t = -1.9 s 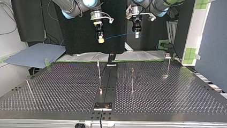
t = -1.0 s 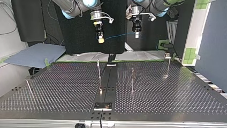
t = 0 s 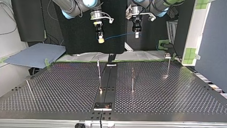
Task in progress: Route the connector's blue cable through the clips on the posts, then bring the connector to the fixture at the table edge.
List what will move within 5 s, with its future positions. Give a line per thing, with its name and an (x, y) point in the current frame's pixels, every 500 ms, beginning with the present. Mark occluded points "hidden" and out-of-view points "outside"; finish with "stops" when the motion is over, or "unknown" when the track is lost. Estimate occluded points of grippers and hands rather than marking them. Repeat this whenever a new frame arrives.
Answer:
blue cable with connector: (121, 35) (121, 35) (121, 35) (121, 35) (121, 35) (121, 35) (121, 35) (121, 36) (120, 34) (118, 40) (118, 47)
robot's left gripper: (137, 37) (137, 37) (137, 37) (137, 37) (137, 37) (136, 37) (136, 36) (134, 38) (130, 36) (131, 40) (134, 46)
robot's right gripper: (101, 41) (101, 41) (101, 41) (101, 41) (101, 41) (101, 40) (102, 38) (102, 37) (102, 37) (97, 41) (98, 47)

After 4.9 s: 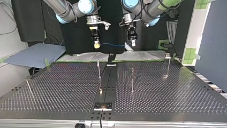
blue cable with connector: (118, 46) (117, 53) (117, 57) (122, 60) (123, 64) (124, 67) (123, 68) (123, 68) (122, 69) (121, 70) (120, 71)
robot's left gripper: (133, 45) (136, 49) (139, 57) (148, 63) (149, 67) (150, 72) (151, 73) (150, 76) (149, 77) (149, 80) (149, 81)
robot's right gripper: (97, 45) (95, 55) (92, 60) (96, 62) (99, 66) (97, 67) (95, 68) (95, 68) (93, 69) (90, 70) (89, 71)

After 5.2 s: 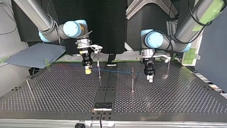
robot's left gripper: (150, 80) (151, 77) (146, 74) (139, 72) (138, 71) (138, 70) (138, 69) (137, 67) (137, 67) (137, 67) (130, 66)

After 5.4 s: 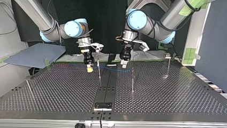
blue cable with connector: (117, 70) (117, 70) (118, 70) (118, 71) (119, 71) (119, 72) (118, 70) (118, 70) (118, 70) (117, 69) (115, 65)
robot's left gripper: (123, 65) (126, 70) (124, 73) (125, 75) (127, 77) (125, 77) (125, 77) (124, 77) (125, 77) (122, 76) (118, 71)

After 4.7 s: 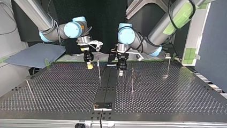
blue cable with connector: (117, 68) (115, 64) (115, 61) (115, 59) (116, 57) (116, 54) (117, 54) (117, 55) (116, 55) (116, 56) (114, 58)
robot's left gripper: (121, 75) (118, 69) (116, 64) (115, 62) (114, 60) (113, 58) (113, 56) (113, 57) (112, 57) (112, 57) (110, 58)
robot's right gripper: (91, 65) (89, 66) (88, 63) (86, 60) (84, 57) (84, 55) (85, 54) (83, 55) (83, 56) (82, 56) (80, 58)

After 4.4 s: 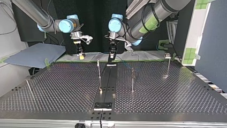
blue cable with connector: (116, 56) (115, 58) (113, 60) (112, 62) (112, 63) (111, 65) (111, 67) (110, 68) (109, 66) (109, 65) (109, 64)
robot's left gripper: (112, 57) (110, 58) (109, 59) (109, 62) (108, 63) (109, 66) (109, 69) (110, 70) (107, 66) (104, 63) (103, 60)
robot's right gripper: (82, 57) (80, 57) (77, 59) (75, 60) (74, 61) (74, 61) (72, 63) stops

